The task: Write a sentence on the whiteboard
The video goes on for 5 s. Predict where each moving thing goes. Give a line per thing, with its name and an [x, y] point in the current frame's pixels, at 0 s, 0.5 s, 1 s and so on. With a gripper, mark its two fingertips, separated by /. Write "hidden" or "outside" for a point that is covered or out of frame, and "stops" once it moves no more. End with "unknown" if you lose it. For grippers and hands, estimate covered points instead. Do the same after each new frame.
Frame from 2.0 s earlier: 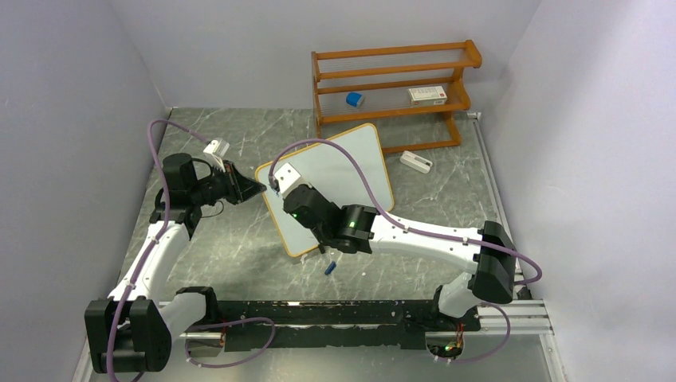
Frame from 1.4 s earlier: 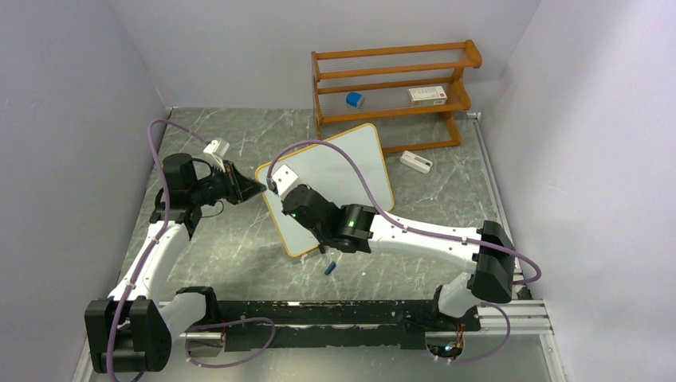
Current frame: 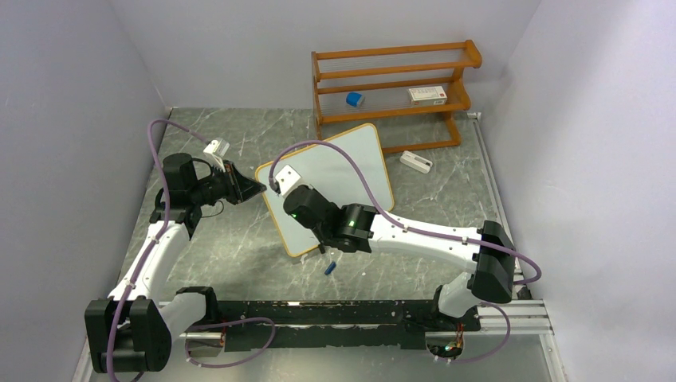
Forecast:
robot's left gripper: [265, 187]/[266, 187] [265, 187]/[266, 187] [265, 187]/[266, 187] [265, 187]/[266, 187] [265, 187]/[266, 187] [258, 189]/[267, 190] [239, 167]/[251, 164] [279, 184]/[286, 179] [296, 184]/[300, 180] [304, 187]/[304, 186] [299, 187]/[298, 186]
robot's right gripper: [308, 202]/[310, 200] [308, 201]/[310, 199] [310, 204]/[312, 201] [313, 206]/[316, 203] [316, 204]/[319, 201] [320, 205]/[322, 203] [313, 200]/[315, 198] [305, 198]/[308, 195] [304, 195]/[307, 192] [309, 204]/[314, 199] [309, 203]/[327, 189]

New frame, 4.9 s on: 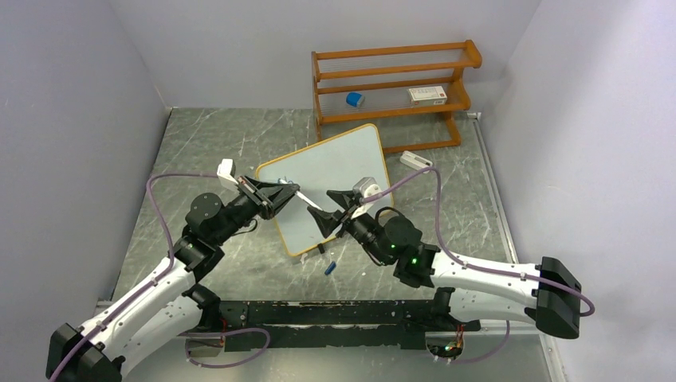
white marker pen: [302, 195] [302, 195] [302, 194] [302, 194] [304, 192] [311, 192] stops
robot's left gripper: [298, 186]/[298, 185] [299, 186]/[299, 185] [299, 185]/[299, 184] [300, 186]/[300, 185] [300, 188]/[299, 184] [270, 171]/[278, 165] [247, 176]/[262, 174] [250, 175]/[260, 176] [247, 173]/[257, 174] [250, 167]/[261, 169] [268, 175]/[271, 176]
robot's right gripper: [309, 205]/[326, 191] [304, 204]/[319, 190] [305, 199]/[317, 189] [306, 198]/[313, 191] [307, 194]/[309, 192] [319, 187]/[322, 185] [323, 196]/[326, 193] [321, 197]/[324, 194] stops

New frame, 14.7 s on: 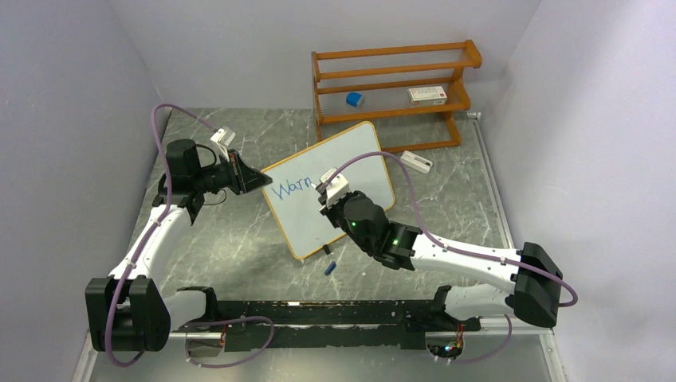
white marker pen: [321, 192] [321, 192] [320, 190] [320, 186] [322, 186] [324, 188] [330, 187] stops
robot's right gripper: [323, 195]/[325, 193] [323, 196]/[325, 194] [321, 193]/[323, 191] [321, 189]/[324, 187] [323, 189]/[325, 187] [327, 193]/[329, 191] [328, 193]/[330, 191] [332, 185]/[335, 183] stops

